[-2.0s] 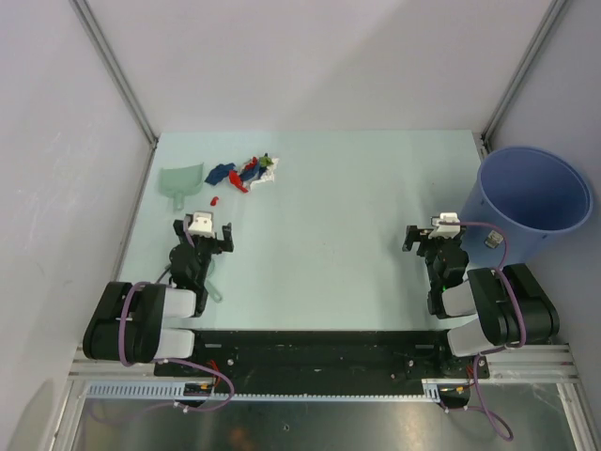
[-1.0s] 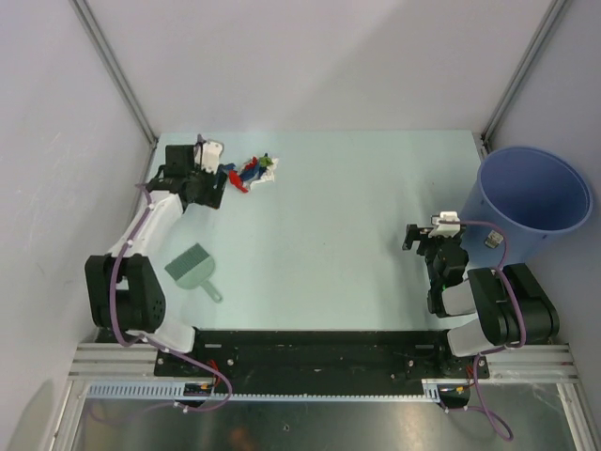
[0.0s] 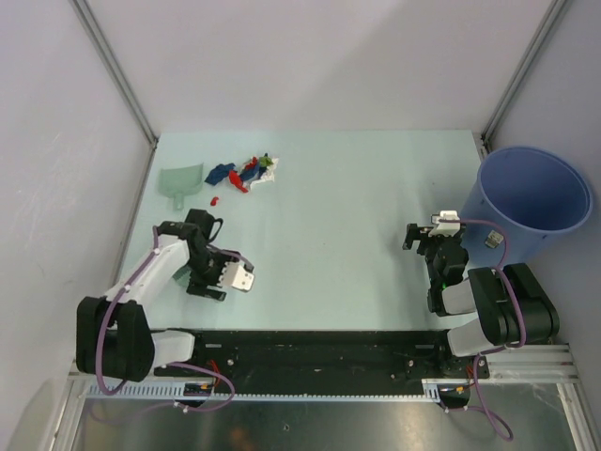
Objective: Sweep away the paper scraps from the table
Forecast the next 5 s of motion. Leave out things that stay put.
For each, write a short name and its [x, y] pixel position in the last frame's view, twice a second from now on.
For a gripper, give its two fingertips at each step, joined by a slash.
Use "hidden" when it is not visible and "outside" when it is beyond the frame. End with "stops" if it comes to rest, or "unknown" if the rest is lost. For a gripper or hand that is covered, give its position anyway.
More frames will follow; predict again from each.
green hand brush: [193, 271] [193, 271] [204, 266] [220, 255] [225, 231] [223, 204] [224, 197] [274, 233] [282, 238] [308, 217] [311, 220]
robot's left gripper: [220, 271]/[210, 296] [218, 280]/[209, 297] [212, 286]/[212, 286] [239, 258]/[239, 259] [245, 201]/[245, 202] [224, 174]/[224, 174] [222, 171]/[223, 172] [227, 204]/[243, 228] [218, 197]/[233, 218] [189, 188]/[211, 200] [162, 190]/[191, 196]
robot's right gripper: [410, 224]/[441, 224] [410, 224]/[441, 224] [410, 224]/[441, 224] [410, 224]/[441, 224] [353, 188]/[385, 176] [237, 216]/[256, 198] [232, 209]/[233, 208] [283, 237]/[283, 236] [291, 240]/[291, 239] [316, 223]/[316, 222] [320, 232]/[320, 231]

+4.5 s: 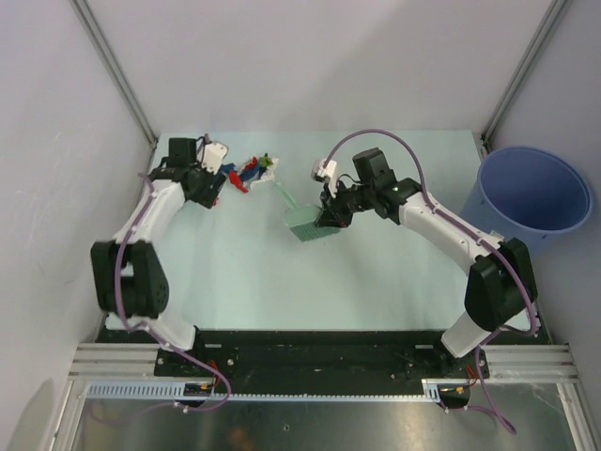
green hand brush: [308, 217] [311, 221] [314, 224] [316, 225] [322, 213] [380, 180] [391, 190] [350, 219] [298, 254] [279, 267] [256, 248]
green dustpan: hidden hidden hidden [188, 179] [237, 166] [331, 219] [345, 244] stops
robot's left gripper: [188, 188]/[210, 200] [162, 190]/[191, 196] [178, 200]/[189, 201] [178, 202]/[180, 202] [218, 195]/[221, 196] [308, 238]/[311, 241] [316, 252]/[337, 271] [292, 229]/[300, 261] [246, 222]/[257, 262] [261, 246]/[264, 257] [258, 250]/[258, 251]
robot's right gripper: [316, 223]/[316, 222] [320, 232]/[320, 231] [322, 234]/[322, 232] [322, 232]/[323, 230] [328, 225]/[329, 224] [389, 193]/[391, 192] [399, 206]/[401, 205] [359, 245]/[360, 243] [304, 262]/[304, 260] [291, 265]/[290, 263] [292, 264]/[289, 245]

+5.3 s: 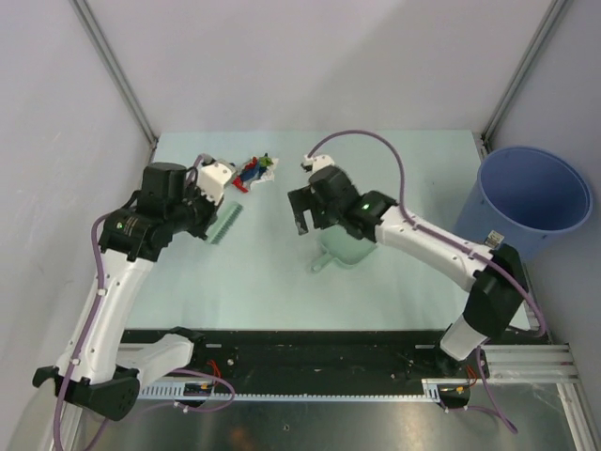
green hand brush: [220, 221] [203, 204] [203, 204] [202, 202] [206, 204] [209, 208] [211, 205] [223, 182] [231, 159] [222, 171] [219, 199]
green dustpan: [346, 246] [346, 246] [339, 255] [332, 273] [328, 274] [320, 275] [317, 272] [319, 256] stops
dark blue paper scrap: [220, 173] [220, 173] [220, 173] [220, 173] [220, 173] [220, 173] [220, 173] hidden hidden hidden [239, 207]
long red paper scrap: [238, 181] [238, 181] [238, 181] [238, 181] [238, 181] [238, 181] [238, 181] [238, 181] [238, 181] [238, 181] [247, 191]
robot's left gripper: [215, 216]/[216, 217] [196, 203]/[197, 203] [195, 202]/[197, 202] [195, 202]/[196, 202] [199, 203]/[200, 204] [204, 208]/[205, 209] [205, 209]/[205, 209] [210, 188]/[211, 188] [225, 148]/[226, 149] [228, 170]/[229, 171] [209, 221]/[210, 221]
robot's right gripper: [297, 223]/[328, 211] [305, 247]/[333, 239] [315, 260]/[315, 260] [318, 297]/[318, 281] [297, 290]/[316, 259] [323, 310]/[353, 296] [336, 301]/[339, 300] [342, 275]/[348, 272] [346, 274]/[351, 269] stops

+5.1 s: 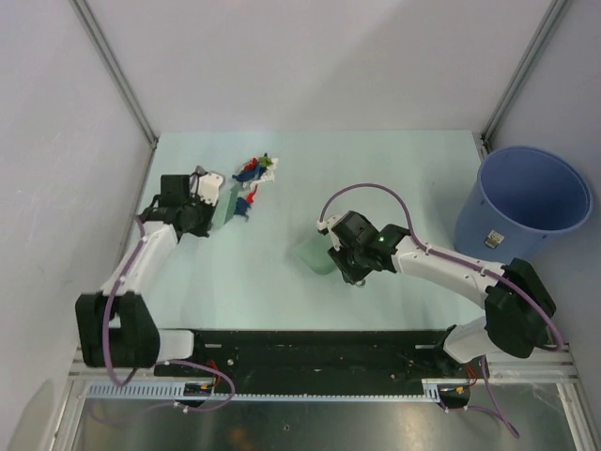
green hand brush: [221, 208] [196, 187] [193, 208] [238, 204] [257, 219] [240, 187] [221, 186] [224, 189] stops
green dustpan: [322, 256] [305, 257] [290, 254] [285, 245] [291, 245] [347, 204] [479, 147] [569, 162] [558, 165] [547, 167] [554, 148]
dark blue paper scrap: [239, 207] [237, 211] [237, 211] [259, 221] [291, 245] [339, 201] [415, 133] hidden hidden hidden hidden
dark blue paper scrap: [248, 174] [248, 174] [248, 174] [253, 174] [252, 184] stops
long red paper scrap: [251, 195] [259, 197] [259, 197] [262, 199] [270, 204] stops
small red paper scrap: [250, 164] [250, 164] [250, 164] [251, 166] [251, 177] hidden [251, 178] stops
robot's left gripper: [209, 226]/[210, 226] [184, 208]/[185, 208] [186, 227]/[187, 227] [228, 219]/[229, 220] [245, 234]/[245, 234] [209, 203]/[210, 203] [205, 206]/[206, 206] [209, 211]/[209, 212] [208, 207]/[209, 208] stops
robot's right gripper: [347, 278]/[352, 273] [335, 274]/[338, 268] [319, 266]/[322, 260] [312, 255]/[315, 250] [323, 262]/[327, 257] [348, 238]/[353, 233] [500, 173]/[511, 172] [570, 200]/[581, 196] [572, 210]/[581, 204] [558, 212]/[566, 205] [544, 207]/[551, 200]

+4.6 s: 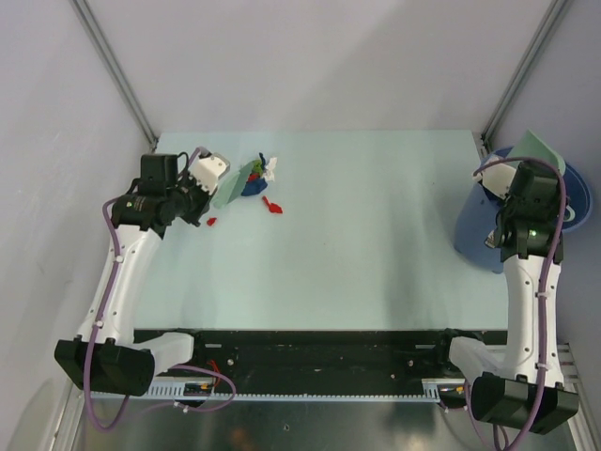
green hand brush: [230, 187] [226, 186] [219, 189] [209, 210] [236, 216] [259, 215] [259, 176] [264, 190] [273, 228] [276, 225] [279, 221]
green dustpan: [542, 165] [559, 141] [532, 123] [345, 159] [332, 212] [322, 255] [334, 255] [336, 254] [335, 257] [322, 251] [310, 244]
dark blue paper scrap: [249, 186] [249, 186] [249, 186] [249, 186] [252, 187] [254, 188] [254, 191] [262, 197] [284, 213] [293, 224] [304, 236]
long red paper scrap: [272, 206] [272, 206] [272, 206] [272, 206] [273, 206] [274, 205] [276, 203] [281, 213] [293, 240] [296, 243] [299, 245]
tiny red paper scrap: [211, 222] [211, 222] [211, 222] [216, 223] [242, 227] [265, 232] [271, 234] [273, 237] [276, 246] stops
small red paper scrap: [251, 178] [251, 178] [251, 178] [251, 178] hidden hidden hidden hidden [299, 224] hidden hidden
robot's left gripper: [207, 207]/[208, 207] [206, 204]/[207, 205] [198, 205]/[199, 206] [184, 226]/[185, 227] [188, 233]/[189, 234] [247, 235]/[247, 235] [240, 187]/[241, 187] [248, 203]/[249, 203] [250, 237]/[250, 238] [234, 214]/[235, 215] [259, 217]/[260, 218]
robot's right gripper: [557, 204]/[564, 197] [555, 199]/[562, 192] [580, 154]/[591, 149] [350, 201]/[355, 194] [341, 271]/[345, 265] [347, 273]/[352, 268] [359, 271]/[365, 267] [362, 272]/[367, 267] [362, 274]/[367, 269] [355, 280]/[359, 275] [338, 265]/[342, 260]

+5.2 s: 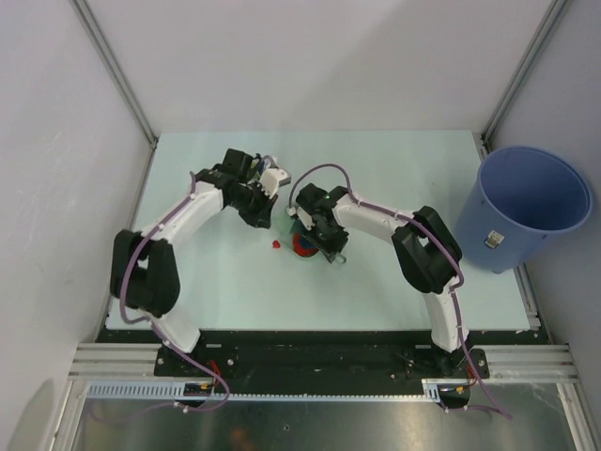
green hand brush: [281, 220] [277, 208] [257, 207] [244, 206] [248, 206] [249, 205] [249, 203] [249, 202] [249, 202] [246, 203] [243, 205]
green dustpan: [304, 241] [339, 230] [435, 185] [531, 153] [548, 152] [554, 166] [568, 160] [558, 156] [542, 153] [450, 181] [343, 216]
dark blue paper scrap: [308, 241] [339, 231] [424, 192] [509, 164] [522, 150] hidden hidden hidden hidden hidden hidden
long red paper scrap: [300, 246] [329, 235] [415, 186] [501, 154] hidden hidden hidden hidden hidden hidden hidden
robot's left gripper: [270, 225]/[270, 226] [254, 207]/[255, 208] [219, 200]/[220, 201] [225, 223]/[226, 223] [229, 223]/[230, 223] [229, 223]/[230, 223] [228, 218]/[229, 218] [228, 218]/[229, 218] [228, 218]/[229, 218] [228, 218]/[228, 219] [222, 221]/[223, 222]
robot's right gripper: [332, 260]/[336, 255] [336, 262]/[340, 257] [387, 196]/[395, 192] [531, 210]/[542, 210] [577, 206]/[587, 200] [570, 205]/[577, 198] [597, 205]/outside [592, 186]/[598, 179] [573, 184]/[579, 176] [484, 158]/[492, 151] [352, 230]/[357, 224]

